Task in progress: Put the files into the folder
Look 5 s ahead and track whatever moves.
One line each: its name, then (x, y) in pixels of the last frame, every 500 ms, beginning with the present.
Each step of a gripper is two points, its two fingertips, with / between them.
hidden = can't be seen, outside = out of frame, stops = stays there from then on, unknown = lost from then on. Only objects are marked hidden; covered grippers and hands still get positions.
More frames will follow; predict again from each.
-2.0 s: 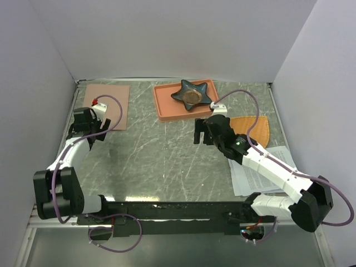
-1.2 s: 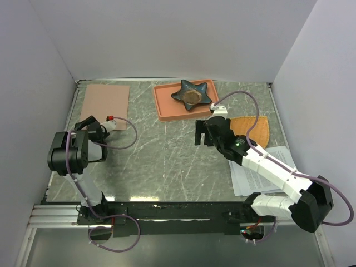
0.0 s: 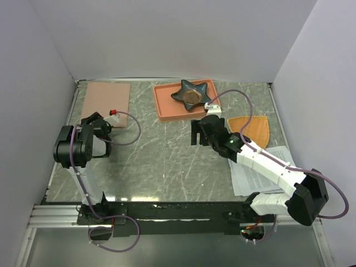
tan folder with metal clip: (106, 105) (106, 101) (108, 96) (108, 96) (108, 95) (109, 95) (110, 95) (111, 95) (117, 107) (127, 126) (125, 137)
robot's left gripper: (84, 119)/(93, 126) (86, 114)/(92, 118) (91, 107)/(91, 108) (88, 116)/(96, 121) (88, 111)/(95, 116) (89, 110)/(94, 114) (92, 107)/(95, 109) (93, 107)/(93, 107) (95, 114)/(95, 114) (99, 141)/(99, 141) (97, 148)/(97, 148)
robot's right gripper: (193, 136)/(210, 135) (192, 136)/(209, 135) (193, 136)/(208, 135) (191, 134)/(207, 133) (190, 134)/(206, 133) (189, 134)/(205, 133) (187, 136)/(202, 134) (186, 136)/(200, 135) (185, 138)/(198, 136) (177, 144)/(192, 142) (156, 161)/(171, 161)

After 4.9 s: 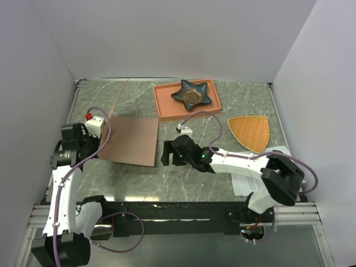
tan folder with metal clip: (125, 135) (127, 141) (127, 141) (127, 141) (133, 139) (144, 142) (146, 162) (158, 164) stops
robot's left gripper: (97, 148)/(97, 148) (98, 150)/(98, 150) (97, 150)/(97, 150) (97, 151)/(97, 151) (98, 151)/(98, 151) (82, 146)/(104, 150) (80, 134)/(102, 139) (93, 131)/(112, 137) stops
robot's right gripper: (163, 158)/(179, 157) (144, 157)/(156, 159) (157, 163)/(168, 166) (151, 162)/(160, 167) (155, 161)/(155, 161) (175, 153)/(175, 153) (189, 167)/(189, 167) (203, 173)/(210, 172) (213, 155)/(232, 158) (222, 153)/(236, 154) (225, 153)/(237, 154)

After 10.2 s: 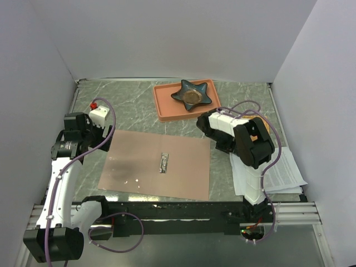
printed paper sheet: (270, 170) (270, 170) (270, 170) (270, 170) (270, 171) (240, 166) (195, 159) stops
printed paper sheet: (263, 173) (263, 173) (263, 173) (264, 173) (265, 174) (238, 170) (196, 163) stops
robot's left gripper: (91, 133)/(110, 140) (91, 133)/(110, 140) (91, 133)/(110, 140) (90, 133)/(110, 140) (90, 132)/(110, 139) (88, 132)/(108, 139) (86, 133)/(105, 140) (85, 133)/(105, 140) (86, 134)/(104, 141) (86, 140)/(103, 147) (84, 146)/(101, 153)
robot's right gripper: (230, 152)/(240, 155) (230, 150)/(239, 152) (233, 152)/(240, 154) (235, 155)/(240, 156) (239, 159)/(239, 159) (213, 161)/(213, 161) (176, 176)/(176, 176) (167, 182)/(175, 175) (202, 135)/(219, 135) (202, 139)/(214, 140) (207, 142)/(218, 144)

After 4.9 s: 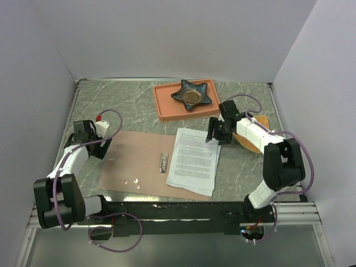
printed paper sheet: (194, 158) (194, 158) (191, 158) (185, 154) (171, 139) (148, 137) (146, 143) (140, 146) (136, 149) (134, 156) (134, 157)
robot's left gripper: (84, 145)/(101, 152) (79, 148)/(96, 156) (79, 145)/(95, 152) (80, 143)/(96, 151) (83, 147)/(99, 155) (81, 150)/(97, 157) (83, 153)/(99, 161) (83, 155)/(99, 162) stops
robot's right gripper: (206, 141)/(218, 144) (208, 146)/(219, 149) (206, 149)/(214, 152) (203, 142)/(203, 142) (176, 128)/(176, 128) (160, 127)/(160, 127) (155, 134)/(155, 134) (146, 136)/(146, 136) (146, 134)/(146, 134) (148, 144)/(148, 144) (145, 146)/(150, 146)

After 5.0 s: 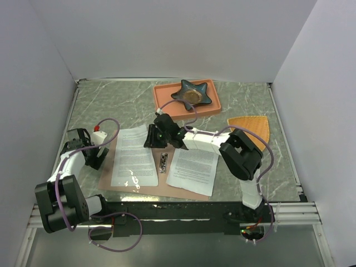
printed paper sheet: (134, 157) (134, 157) (133, 154) (130, 156) (127, 159) (126, 160) (126, 162) stops
robot's left gripper: (82, 156)/(98, 164) (82, 156)/(98, 164) (84, 157)/(99, 166) (84, 159)/(100, 167) (84, 159)/(100, 167) (84, 158)/(99, 166) (83, 156)/(99, 165) (83, 155)/(99, 164) (82, 152)/(98, 161) (82, 133)/(99, 142) (92, 138)/(109, 148)
robot's right gripper: (145, 146)/(150, 146) (151, 154)/(151, 154) (149, 151)/(149, 151) (146, 155)/(146, 155) (145, 158)/(145, 158) (142, 157)/(142, 157) (146, 162)/(146, 162) (144, 161)/(144, 161) (141, 164)/(153, 164) (157, 160)/(164, 159) (159, 164)/(167, 162)

